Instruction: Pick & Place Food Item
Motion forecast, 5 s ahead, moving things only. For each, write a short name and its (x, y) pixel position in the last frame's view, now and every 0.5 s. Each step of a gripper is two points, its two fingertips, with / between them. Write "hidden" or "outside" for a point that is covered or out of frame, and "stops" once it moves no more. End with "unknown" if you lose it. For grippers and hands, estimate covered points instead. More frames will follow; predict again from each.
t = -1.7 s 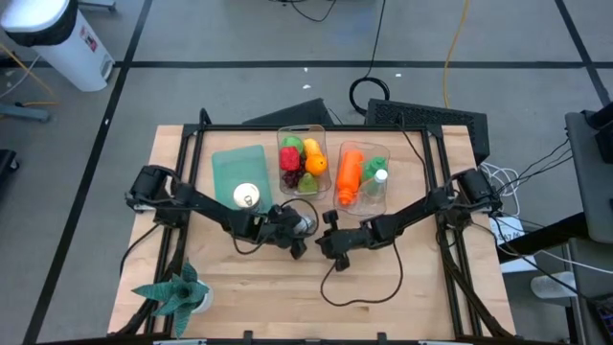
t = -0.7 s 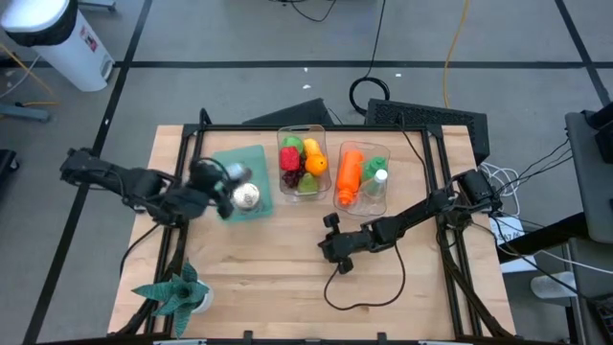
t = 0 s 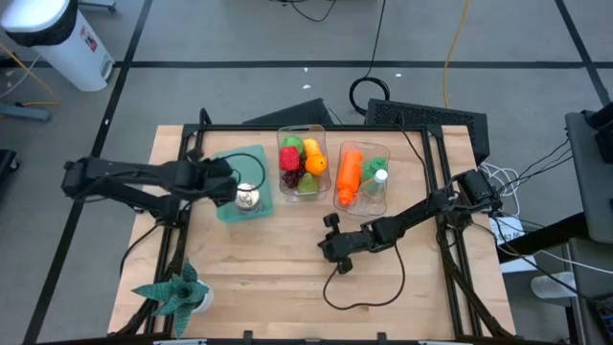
tall silver can: (247, 198) (247, 198) (248, 199) (250, 199) (252, 200) (255, 201) stops
robot's left gripper: (215, 166)/(219, 173) (221, 162)/(225, 170) (226, 162)/(231, 168) (228, 160)/(233, 167) (227, 163)/(230, 170) (228, 166)/(233, 177) (228, 169)/(236, 185) (229, 172)/(237, 191) (234, 162)/(242, 178) (290, 211)/(294, 225) (310, 219)/(320, 239)
robot's right gripper: (317, 244)/(317, 244) (317, 244)/(317, 244) (317, 244)/(317, 244) (317, 244)/(317, 244) (319, 242)/(319, 242) (319, 241)/(319, 241) (320, 241)/(320, 241) (320, 241)/(320, 241) (320, 241)/(320, 241) (319, 241)/(319, 241) (330, 268)/(330, 268)

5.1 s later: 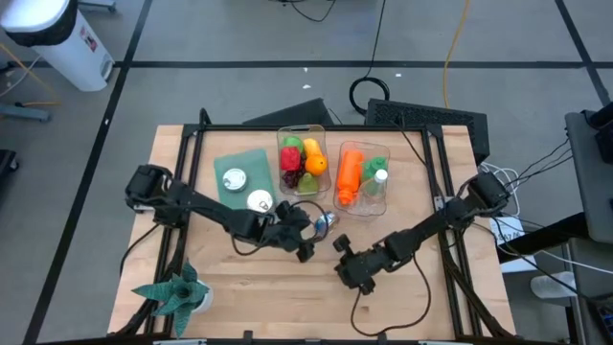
small blue-labelled can: (326, 222) (326, 222) (326, 221) (326, 221) (326, 229) (244, 171) (230, 181) (238, 174) (240, 173) (236, 173) (231, 173)
robot's left gripper: (310, 217)/(321, 237) (315, 210)/(327, 230) (320, 214)/(331, 233) (325, 217)/(330, 227) (322, 226)/(326, 236) (241, 167)/(248, 174) (224, 176)/(232, 177) (234, 172)/(240, 173) (235, 174)/(242, 174) (226, 182)/(240, 184) (230, 184)/(243, 186)
robot's right gripper: (333, 269)/(333, 269) (338, 263)/(338, 263) (337, 261)/(337, 261) (340, 260)/(340, 260) (341, 260)/(341, 260) (341, 259)/(341, 259) (341, 263)/(341, 263) stops

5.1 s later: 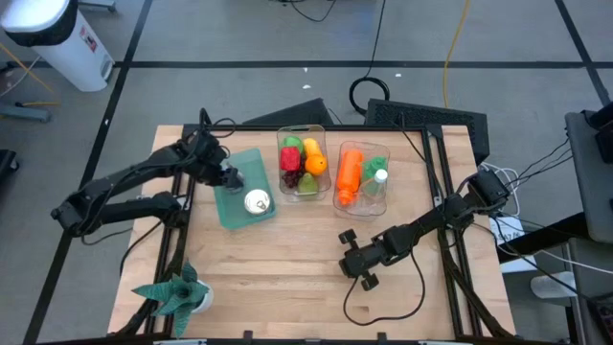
robot's left gripper: (230, 184)/(243, 185) (217, 180)/(230, 186) (235, 154)/(236, 175) (236, 164)/(226, 181) (235, 167)/(222, 182) (237, 168)/(225, 183) (234, 168)/(223, 182) (231, 177)/(229, 181) (231, 179)/(231, 179) (229, 184)/(229, 188) (227, 162)/(234, 180)

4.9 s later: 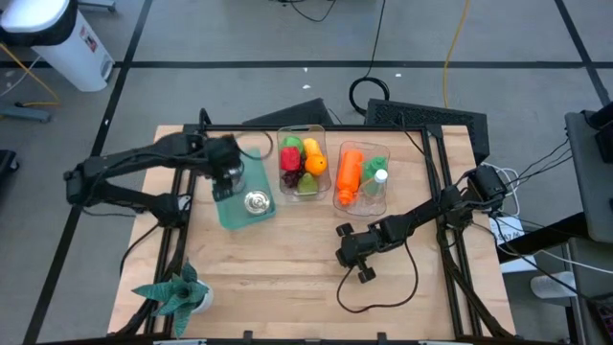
robot's left gripper: (227, 167)/(231, 183) (232, 169)/(240, 189) (234, 171)/(238, 193) (225, 168)/(229, 190) (228, 173)/(230, 191) (228, 176)/(228, 177) (230, 179)/(230, 179) (226, 167)/(228, 184) (226, 172)/(228, 182) (227, 175)/(227, 175) (242, 204)/(242, 204)

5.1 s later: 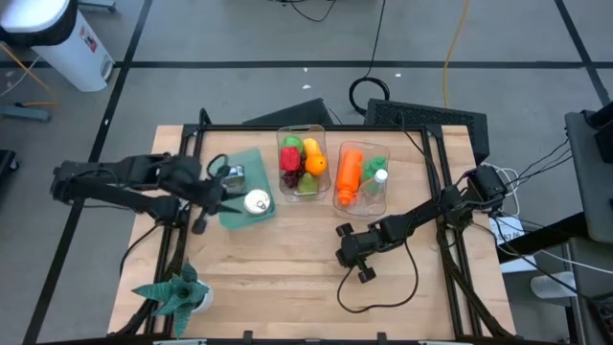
robot's left gripper: (242, 211)/(242, 211) (240, 255)/(240, 255) (260, 267)/(260, 267) (259, 252)/(259, 252) (259, 248)/(259, 248) (259, 248)/(259, 248) (259, 249)/(259, 249) (248, 237)/(248, 237) (227, 226)/(227, 226) (213, 198)/(213, 198) (201, 167)/(201, 167)

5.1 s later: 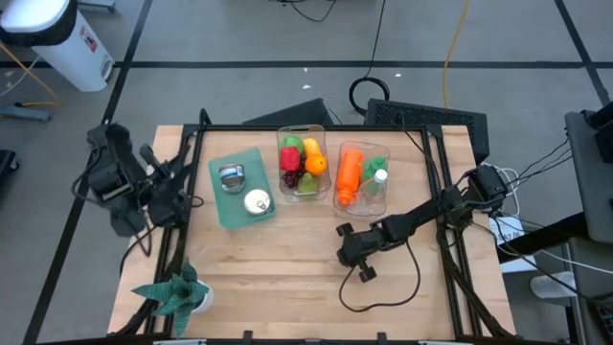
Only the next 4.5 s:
robot's left gripper: (201, 162)/(201, 162) (197, 149)/(197, 149) (184, 142)/(184, 142) (184, 141)/(184, 141) (185, 143)/(185, 143) (188, 146)/(188, 146) (226, 181)/(226, 181) (247, 212)/(247, 212) (253, 239)/(253, 239) (251, 258)/(251, 258)

